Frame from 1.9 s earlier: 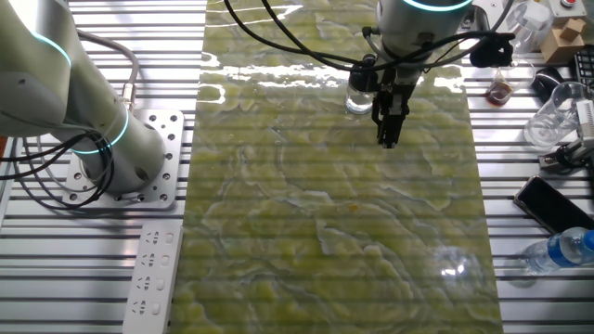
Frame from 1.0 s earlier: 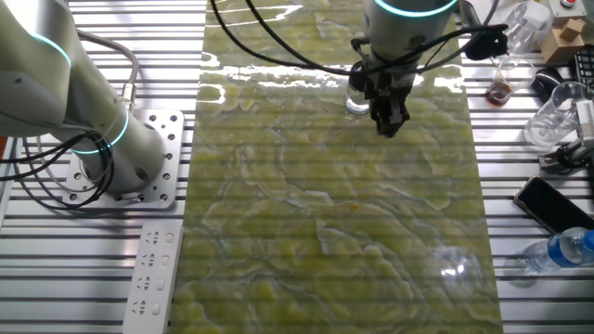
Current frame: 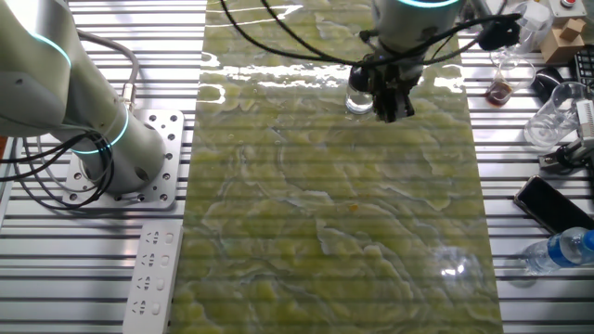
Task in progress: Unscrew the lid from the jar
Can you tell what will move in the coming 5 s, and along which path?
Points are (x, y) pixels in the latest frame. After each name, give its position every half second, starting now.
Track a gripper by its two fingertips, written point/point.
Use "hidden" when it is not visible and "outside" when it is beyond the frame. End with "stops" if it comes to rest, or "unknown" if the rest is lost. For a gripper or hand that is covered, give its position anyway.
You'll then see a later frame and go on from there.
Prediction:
gripper: (380, 114)/(380, 115) (379, 95)/(382, 109) (378, 75)/(384, 93) (377, 59)/(381, 72) (373, 49)/(379, 66) (372, 48)/(383, 73) (372, 50)/(382, 74) (371, 53)/(381, 76) (371, 59)/(378, 75) (369, 64)/(373, 73) (370, 64)/(374, 73)

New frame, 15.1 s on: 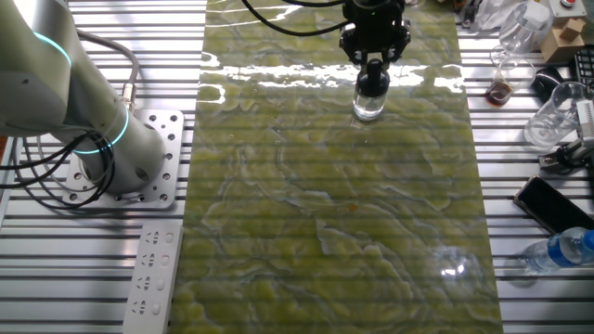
gripper: (369, 71)/(381, 71) (369, 73)/(381, 74) (369, 73)/(381, 74) (366, 73)/(383, 74) (354, 66)/(397, 75) (354, 59)/(397, 82) (361, 55)/(388, 89) (369, 52)/(381, 96) (371, 61)/(376, 97) (368, 62)/(377, 101) (362, 69)/(371, 101)

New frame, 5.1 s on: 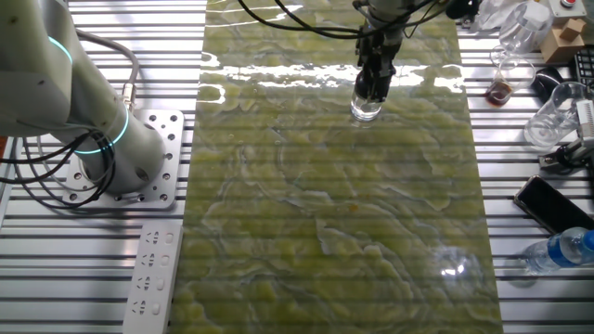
gripper: (362, 69)/(372, 101) (361, 72)/(371, 100) (361, 74)/(371, 98) (357, 75)/(372, 97) (354, 76)/(371, 97) (352, 77)/(370, 96) stops

